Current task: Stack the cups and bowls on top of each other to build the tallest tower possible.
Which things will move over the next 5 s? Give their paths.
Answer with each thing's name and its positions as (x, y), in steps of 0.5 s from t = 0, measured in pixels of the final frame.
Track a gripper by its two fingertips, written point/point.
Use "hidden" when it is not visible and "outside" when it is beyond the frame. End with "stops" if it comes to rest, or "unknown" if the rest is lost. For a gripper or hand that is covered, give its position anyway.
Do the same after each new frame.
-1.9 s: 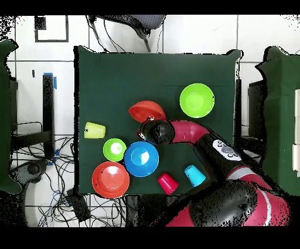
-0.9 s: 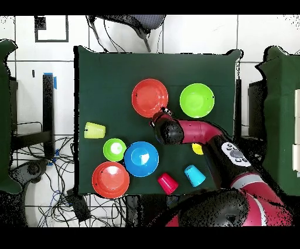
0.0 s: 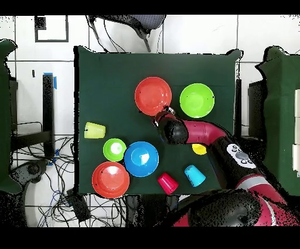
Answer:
red bowl: (153, 96) (161, 96) (166, 95) (170, 94) (179, 99) (177, 104) (166, 103) (154, 103) (153, 106) (159, 108) (162, 110)
large green bowl: (197, 101) (197, 101) (197, 101) (200, 102) (207, 106) (209, 109) (206, 110) stops
gripper: (156, 114)/(162, 108) (158, 112)/(159, 111) (157, 111)/(158, 110) (159, 109)/(160, 108) (171, 114)/(171, 114) (169, 123)/(169, 123) (158, 121)/(158, 121) (148, 124)/(148, 124) (147, 128)/(147, 128) (153, 130)/(153, 130) (156, 131)/(156, 131)

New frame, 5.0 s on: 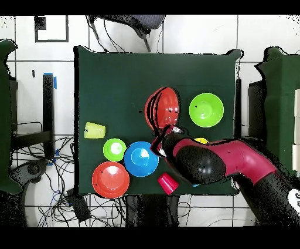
red bowl: (162, 110) (162, 112) (163, 114) (165, 117) (165, 119) (164, 119) (163, 120) (165, 120) (170, 121) stops
gripper: (156, 131)/(156, 131) (156, 132)/(156, 132) (156, 134)/(156, 134) (161, 137)/(161, 137) (160, 139)/(160, 139) (159, 139)/(159, 139) (159, 139)/(159, 139) (160, 140)/(160, 140) (164, 140)/(164, 140) (167, 140)/(167, 140) (166, 139)/(166, 139)

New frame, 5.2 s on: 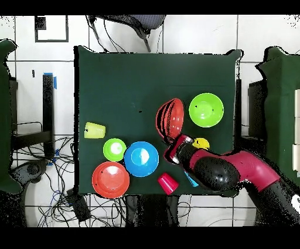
red bowl: (170, 120) (157, 115) (152, 105) (159, 94) (163, 90) (145, 96) (156, 102) (159, 110) (149, 113) (141, 117) (140, 122)
gripper: (163, 138)/(163, 138) (149, 133)/(149, 133) (137, 127)/(137, 127) (155, 116)/(155, 116) (158, 114)/(158, 114) (145, 120)/(145, 120) (152, 124)/(152, 124) (150, 132)/(150, 132) (140, 134)/(140, 134) (134, 139)/(134, 139) (135, 145)/(135, 145)

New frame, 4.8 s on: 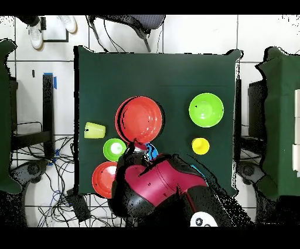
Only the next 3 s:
red bowl: (140, 120) (142, 126) (140, 130) (135, 138) (136, 150) (129, 155) (119, 156)
gripper: (134, 142)/(134, 142) (137, 147)/(137, 147) (139, 151)/(139, 151) (137, 160)/(137, 160) (138, 172)/(138, 172) (134, 177)/(134, 177) (122, 177)/(122, 177)

